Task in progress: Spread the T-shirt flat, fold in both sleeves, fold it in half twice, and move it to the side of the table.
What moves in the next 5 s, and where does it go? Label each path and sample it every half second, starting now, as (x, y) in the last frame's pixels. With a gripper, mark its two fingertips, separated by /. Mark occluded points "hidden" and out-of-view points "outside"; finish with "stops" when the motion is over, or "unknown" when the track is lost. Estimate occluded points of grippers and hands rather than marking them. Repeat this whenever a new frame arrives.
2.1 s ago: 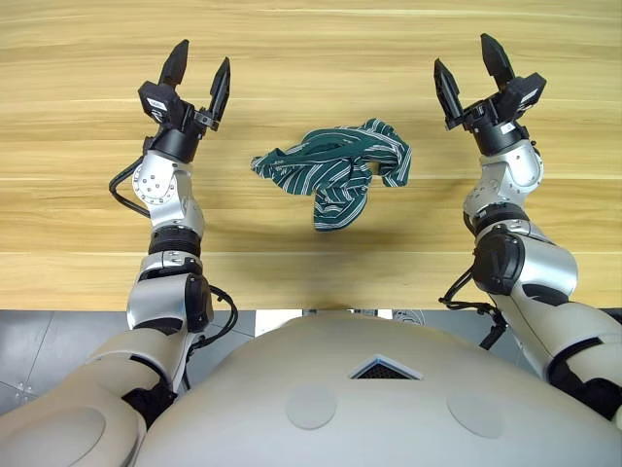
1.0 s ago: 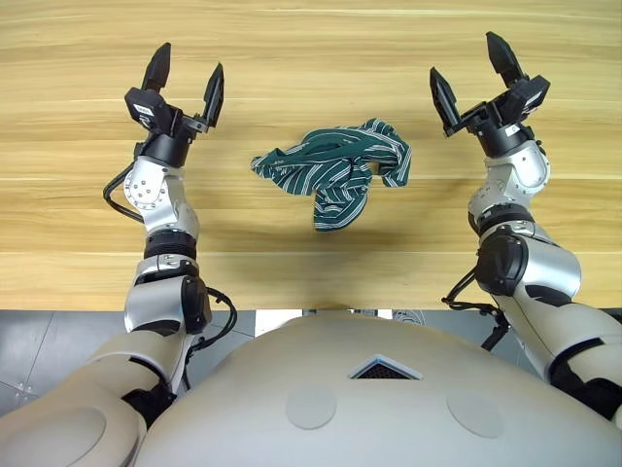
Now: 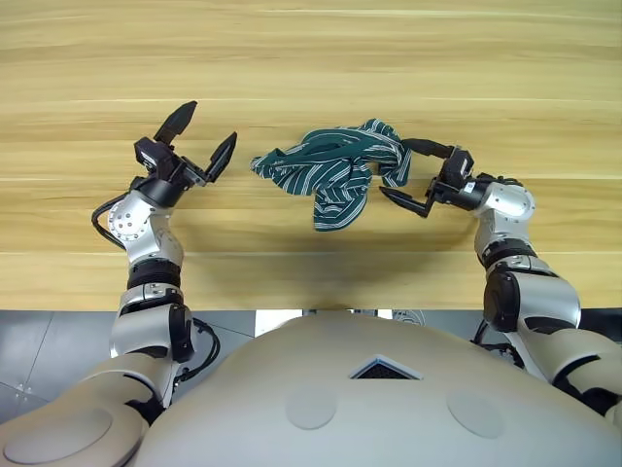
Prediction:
green striped T-shirt: (338, 167) (338, 167) (338, 167) (338, 167) (338, 166) (337, 159) (328, 132) hidden hidden (328, 92) (331, 126)
left gripper: (196, 101)/(236, 132) (200, 99)/(240, 132) (217, 110)/(251, 145) (244, 132)/(269, 168) (268, 152)/(282, 184) (269, 146)/(273, 155) (247, 70)/(251, 79) outside outside (275, 161)/(277, 167) (279, 190)/(282, 198)
right gripper: (399, 142)/(379, 188) (403, 144)/(388, 167) (401, 150)/(394, 162) (401, 147)/(397, 156) (401, 145)/(399, 152) (403, 129)/(401, 136) (409, 70)/(406, 78) outside outside (426, 140)/(424, 147) (431, 174)/(429, 186)

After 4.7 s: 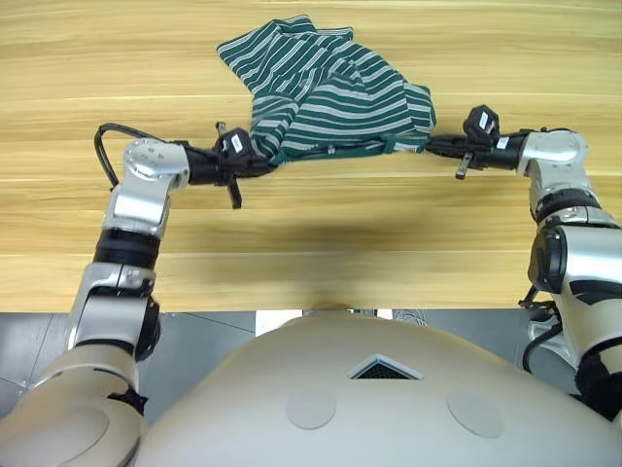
green striped T-shirt: (328, 92) (332, 149) (335, 193) (335, 192) (332, 190) (332, 176) (332, 172) stops
left gripper: (275, 161)/(277, 167) (281, 210)/(286, 219) (277, 220)/(287, 238) (263, 90)/(283, 127) (253, 61)/(284, 96) (208, 195)/(238, 204) (213, 226)/(237, 229) (234, 228)/(242, 231) (254, 211)/(259, 214) (281, 213)/(287, 216) (287, 217)/(292, 220)
right gripper: (426, 140)/(424, 147) (435, 197)/(432, 212) (431, 222)/(428, 245) (379, 137)/(377, 163) (366, 161)/(365, 181) (364, 156)/(357, 173) (365, 151)/(358, 169) (368, 151)/(360, 169) (366, 150)/(358, 168) (355, 153)/(350, 174) (364, 200)/(367, 224)

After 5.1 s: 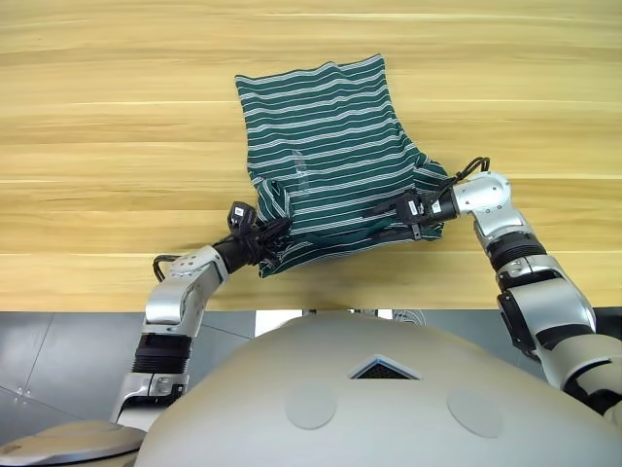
left gripper: (287, 218)/(292, 221) (288, 215)/(293, 218) (291, 212)/(296, 214) (299, 192)/(303, 197) (283, 138)/(299, 155) (280, 122)/(299, 139) (289, 134)/(302, 143) (295, 142)/(305, 146) (297, 142)/(307, 146) (306, 142)/(315, 146) (313, 143)/(322, 147)
right gripper: (367, 211)/(371, 236) (387, 253)/(391, 276) (378, 213)/(379, 233) (369, 200)/(368, 220) (374, 183)/(372, 207) (396, 178)/(393, 198) (427, 183)/(422, 195) (445, 186)/(439, 191) (432, 184)/(427, 189) (401, 193)/(398, 197) (387, 216)/(384, 222)

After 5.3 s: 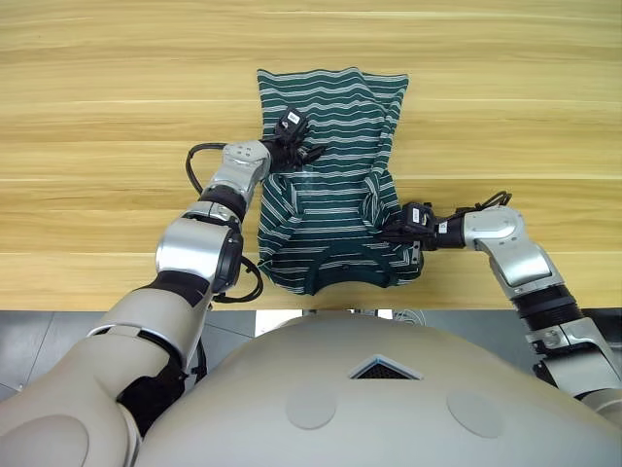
green striped T-shirt: (333, 182) (333, 182) (332, 182) (332, 182) (333, 183) (333, 183) (332, 183) (335, 186) (340, 194) stops
left gripper: (317, 144)/(327, 148) (315, 142)/(325, 146) (270, 133)/(289, 151) (221, 170)/(243, 208) (250, 239)/(253, 275) (267, 237)/(264, 272) (283, 235)/(276, 269) (284, 259)/(281, 277) (289, 258)/(288, 266) (276, 255)/(274, 269) (267, 252)/(263, 272)
right gripper: (378, 231)/(375, 236) (373, 229)/(372, 242) (395, 217)/(394, 242) (426, 210)/(429, 242) (407, 231)/(419, 264) (398, 238)/(409, 263) (389, 244)/(398, 262) (398, 246)/(403, 256) (406, 250)/(411, 260) stops

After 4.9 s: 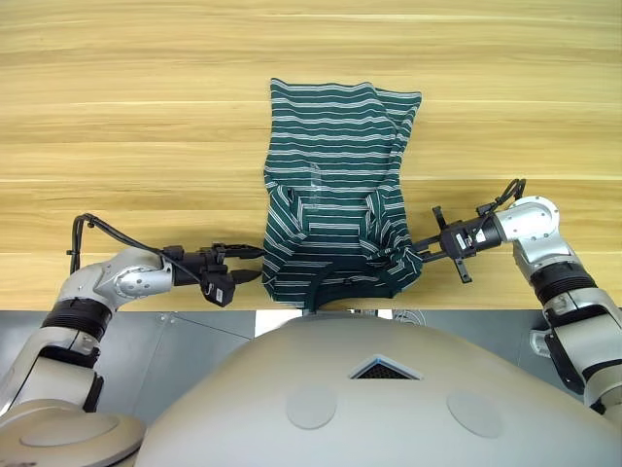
green striped T-shirt: (340, 194) (341, 198) (343, 203) (344, 207) (343, 177) (342, 146) (342, 139) (342, 138) (342, 138) (337, 142) (327, 152)
left gripper: (266, 252)/(262, 272) (270, 254)/(267, 270) (274, 257)/(271, 269) (278, 259)/(275, 267) (282, 186)/(283, 193) (287, 114)/(291, 120) (278, 115)/(282, 120) (261, 113)/(282, 115) (212, 72)/(250, 75) (157, 12)/(208, 19) (157, 0)/(220, 8)
right gripper: (402, 250)/(407, 260) (409, 253)/(414, 263) (416, 257)/(421, 267) (423, 260)/(428, 270) (415, 181)/(416, 191) (408, 103)/(405, 112) (410, 118)/(406, 125) (426, 99)/(404, 109) (398, 80)/(364, 112) (321, 85)/(295, 135) (305, 142)/(282, 178)

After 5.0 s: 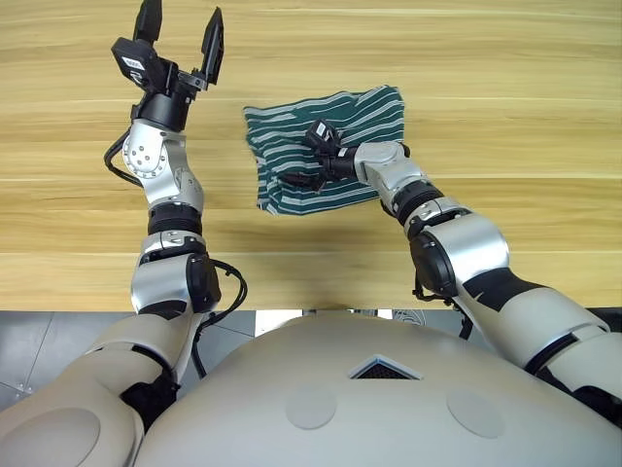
green striped T-shirt: (327, 151) (340, 164) (353, 178) (353, 183) (323, 174) (308, 177) stops
left gripper: (155, 0)/(219, 8) (174, 0)/(238, 11) (193, 0)/(258, 15) (206, 0)/(271, 17) (206, 0)/(271, 16) (196, 0)/(264, 13) (192, 120)/(224, 168) (236, 184)/(237, 226) (273, 191)/(271, 233) (286, 210)/(278, 239) (282, 228)/(277, 239)
right gripper: (302, 142)/(279, 177) (347, 149)/(324, 184) (392, 155)/(369, 191) (404, 151)/(383, 187) (345, 116)/(328, 157) (328, 66)/(307, 120) (377, 141)/(371, 195) (376, 196)/(380, 244) (354, 181)/(358, 227) (356, 205)/(358, 226) (354, 214)/(356, 223)

